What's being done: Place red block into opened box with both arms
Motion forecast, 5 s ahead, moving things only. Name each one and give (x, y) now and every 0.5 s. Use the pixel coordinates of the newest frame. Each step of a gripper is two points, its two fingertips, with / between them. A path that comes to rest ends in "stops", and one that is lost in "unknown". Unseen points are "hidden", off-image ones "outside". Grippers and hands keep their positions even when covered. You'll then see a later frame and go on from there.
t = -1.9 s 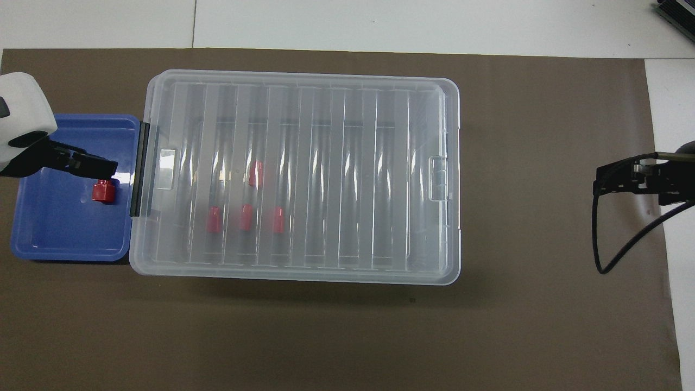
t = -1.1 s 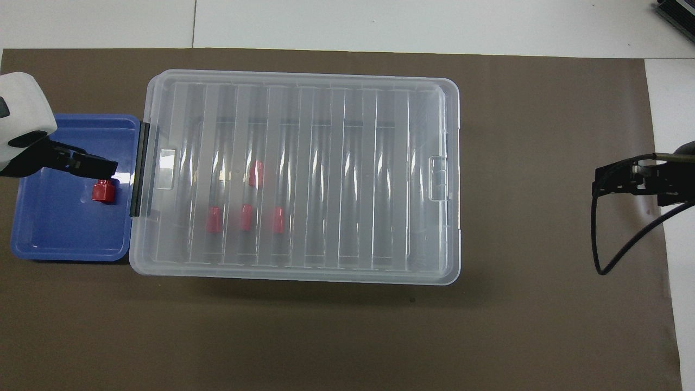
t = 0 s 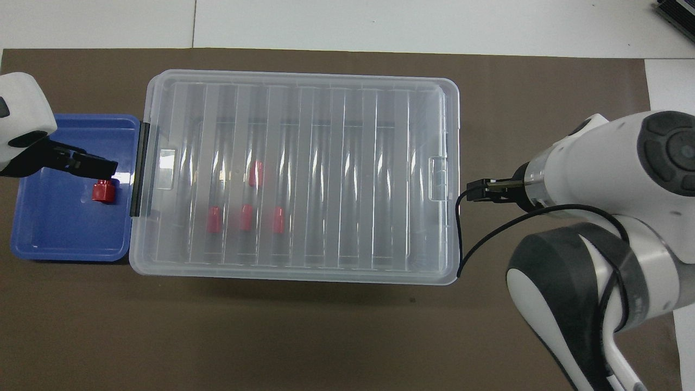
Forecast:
clear ribbed plastic lid: (299, 176) (299, 176) (299, 176) (299, 176) (325, 175) (355, 176) (392, 177) (413, 179) (420, 179) stops
robot's left gripper: (109, 166)/(55, 148) (109, 166)/(55, 148) (109, 166)/(55, 148) (109, 166)/(55, 148) (109, 166)/(55, 148) (109, 166)/(55, 148) (109, 166)/(55, 148) (111, 166)/(56, 148) (92, 165)/(36, 150) (49, 169)/outside (71, 172)/(24, 175)
robot's right gripper: (526, 196)/(475, 195) (495, 205)/(447, 206) (493, 213)/(447, 214) (495, 214)/(449, 215) (518, 207)/(473, 211) (548, 201)/(503, 207) (582, 200)/(539, 211) (598, 202)/(557, 215) (605, 203)/(565, 218) (610, 200)/(568, 215) (582, 209)/(531, 211)

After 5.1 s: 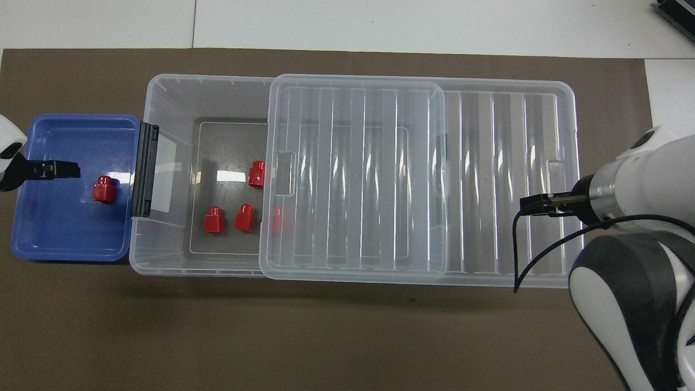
red block: (103, 191) (103, 191) (103, 191) (101, 192) (99, 192) (86, 186) (110, 154) (189, 146) (208, 159) (227, 164) (226, 164)
robot's left gripper: (71, 171)/(24, 174) (101, 171)/(60, 172) (112, 180)/(72, 182) (107, 184)/(88, 185) (105, 185)/(91, 186) (71, 172)/(54, 172) (136, 136)/(120, 143) (194, 130)/(178, 137) (217, 149)/(201, 152) (240, 155)/(226, 158) (231, 154)/(217, 155)
robot's right gripper: (578, 208)/(526, 209) (605, 185)/(544, 181) (625, 189)/(563, 183) (631, 191)/(568, 185) (639, 197)/(577, 190) (640, 202)/(577, 194) stops

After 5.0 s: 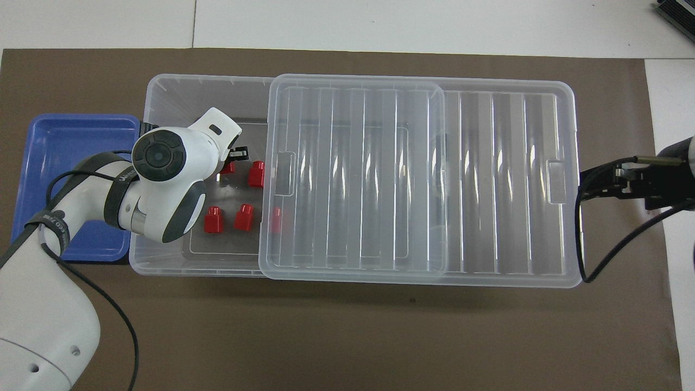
clear ribbed plastic lid: (421, 179) (421, 179) (421, 179) (421, 179) (421, 179) (421, 179) (421, 179) (421, 179) (418, 179) (385, 178) (337, 177)
robot's left gripper: (231, 154)/(217, 155) (232, 159)/(218, 160) (237, 159)/(213, 162) (234, 154)/(196, 158) (218, 154)/(173, 163) (131, 185)/(69, 198) (25, 219)/outside (54, 215)/outside (93, 206)/(32, 187) (107, 201)/(42, 192) (116, 204)/(53, 195)
robot's right gripper: (643, 202)/(581, 194) (643, 202)/(581, 194) (643, 202)/(581, 194) (643, 202)/(581, 194) (661, 203)/(604, 193) (635, 173)/(629, 171) (608, 151)/(608, 151) (587, 154)/(587, 154) (571, 154)/(571, 154) (540, 155)/(540, 155) (494, 160)/(494, 160)

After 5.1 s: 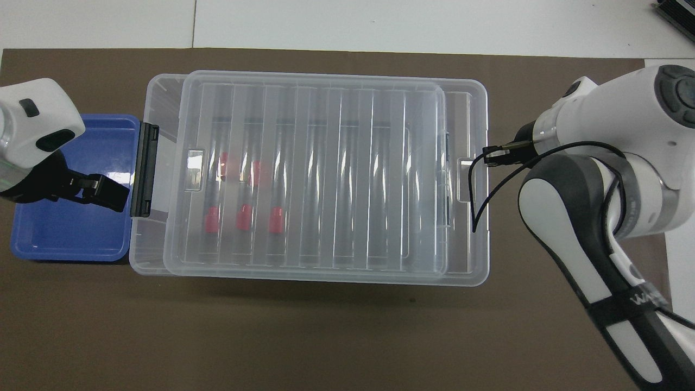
clear ribbed plastic lid: (331, 177) (312, 176) (306, 176) (299, 176) stops
robot's left gripper: (117, 204)/(55, 195) (114, 200)/(51, 191) (103, 200)/(38, 192) stops
robot's right gripper: (489, 161)/(489, 161) (469, 166)/(469, 166) (464, 168)/(464, 168) (462, 168)/(462, 168) (461, 169)/(460, 169) (488, 174)/(487, 174) (550, 169)/(545, 169) (615, 167)/(568, 164) (661, 191)/(600, 185) (662, 192)/(601, 186) (662, 197)/(601, 191)

